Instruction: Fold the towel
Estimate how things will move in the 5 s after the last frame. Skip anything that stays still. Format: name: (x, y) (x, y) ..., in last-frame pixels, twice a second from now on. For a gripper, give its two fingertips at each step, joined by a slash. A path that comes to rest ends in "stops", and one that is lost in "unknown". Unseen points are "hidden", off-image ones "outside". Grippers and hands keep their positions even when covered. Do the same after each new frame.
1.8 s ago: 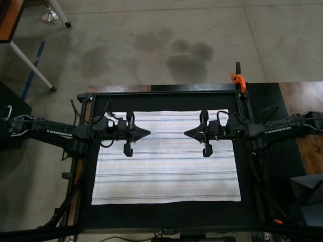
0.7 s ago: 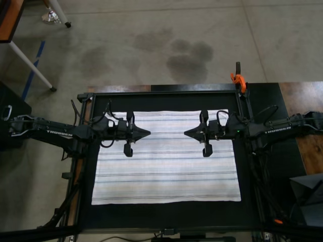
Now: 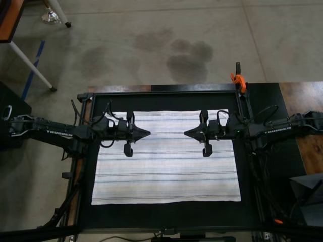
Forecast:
left gripper: (150, 132)/(150, 134) (150, 132)/(150, 133) (132, 126)/(132, 128) (115, 118)/(113, 123) (108, 112)/(105, 120) (107, 111)/(103, 119) (107, 113)/(104, 118) (106, 114)/(105, 117) (110, 114)/(109, 116) (119, 116)/(118, 118) (136, 122)/(135, 124)

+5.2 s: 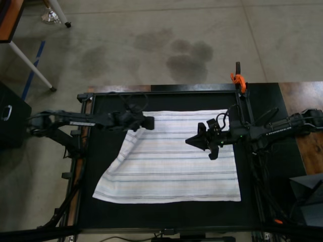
white striped towel: (173, 159) (183, 159) (189, 158) stops
left gripper: (144, 125)/(143, 127) (179, 128)/(178, 130) (196, 127)/(195, 128) (205, 120)/(202, 125) (191, 120)/(187, 125) (180, 132)/(178, 135) (175, 150)/(174, 152) (162, 146)/(162, 147) (159, 145)/(159, 147) stops
right gripper: (185, 141)/(185, 142) (189, 156)/(190, 158) (192, 163)/(193, 165) (195, 166)/(195, 167) (197, 163)/(197, 164) (201, 151)/(201, 153) (206, 141)/(207, 144) (209, 133)/(211, 138) (209, 128)/(212, 134) (209, 126)/(212, 132) (209, 127)/(210, 130)

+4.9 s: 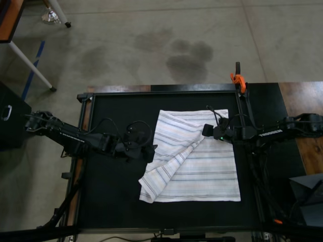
white striped towel: (191, 157) (191, 157) (191, 156) (194, 155) (197, 154) (199, 154) stops
left gripper: (157, 145)/(157, 146) (157, 145)/(157, 146) (158, 145)/(158, 146) (158, 145)/(158, 146) (158, 145)/(158, 146) (158, 145)/(158, 146) (158, 145)/(158, 146) (157, 146)/(157, 148) (154, 150)/(154, 151) (148, 159)/(147, 161) (144, 161)/(143, 163)
right gripper: (209, 127)/(210, 131) (209, 128)/(209, 129) (207, 124)/(207, 126) (212, 123)/(213, 124) (218, 122)/(219, 123) (223, 119)/(224, 120) (225, 117)/(226, 120) (220, 121)/(223, 126) (208, 134)/(210, 140) (184, 160)/(186, 162) (173, 170)/(177, 174)

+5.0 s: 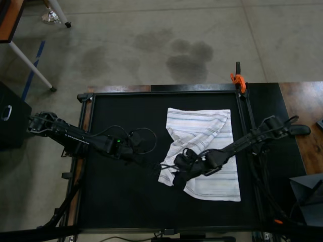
right gripper: (173, 170)/(177, 174) (169, 170)/(174, 174) (166, 168)/(172, 173) (164, 166)/(169, 172) (162, 164)/(167, 171) (161, 164)/(166, 171) (161, 164)/(166, 171) (161, 164)/(166, 171) (161, 164)/(165, 170) (162, 166)/(164, 169) (163, 167)/(164, 168)

